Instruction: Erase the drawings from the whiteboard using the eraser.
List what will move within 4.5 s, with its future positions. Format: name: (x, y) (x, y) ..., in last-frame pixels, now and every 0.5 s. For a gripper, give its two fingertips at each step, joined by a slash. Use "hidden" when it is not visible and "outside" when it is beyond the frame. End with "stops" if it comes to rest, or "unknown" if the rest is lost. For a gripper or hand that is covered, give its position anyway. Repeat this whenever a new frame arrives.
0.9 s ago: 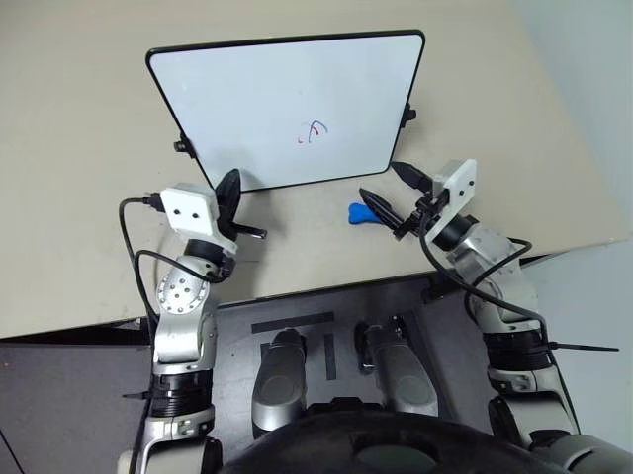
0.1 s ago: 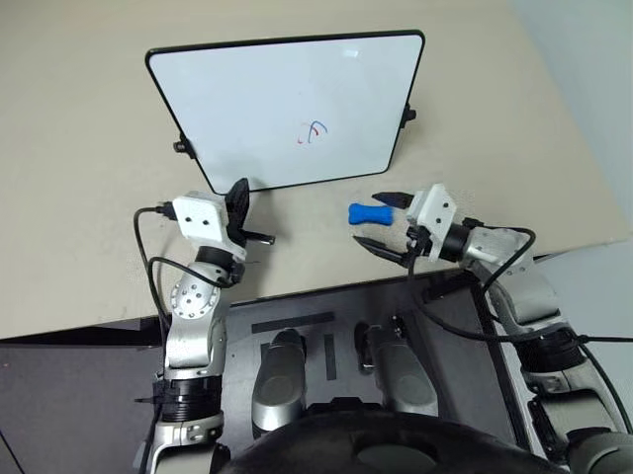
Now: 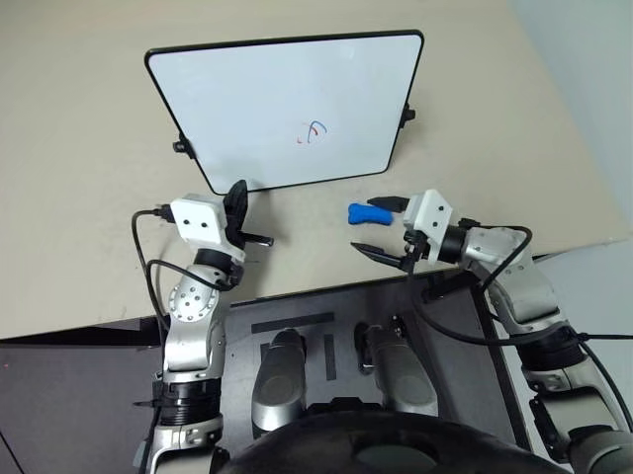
blue bone-shaped eraser: (370, 214) (371, 210) (369, 210) (340, 179) (312, 147) (316, 104) (311, 143) (287, 142) (328, 187) (360, 208)
left gripper: (241, 180)/(245, 181) (236, 179)/(240, 180) (237, 173)/(241, 174) (237, 174)/(241, 175) (236, 175)/(240, 176) (238, 170)/(242, 171) (240, 168)/(244, 169) stops
right gripper: (350, 243)/(367, 200) (354, 244)/(369, 204) (362, 216)/(366, 210) (335, 185)/(337, 179) (308, 154)/(309, 147) (311, 114)/(314, 107) (306, 151)/(308, 144) (283, 151)/(285, 143) (323, 195)/(326, 188) (347, 220)/(359, 183)

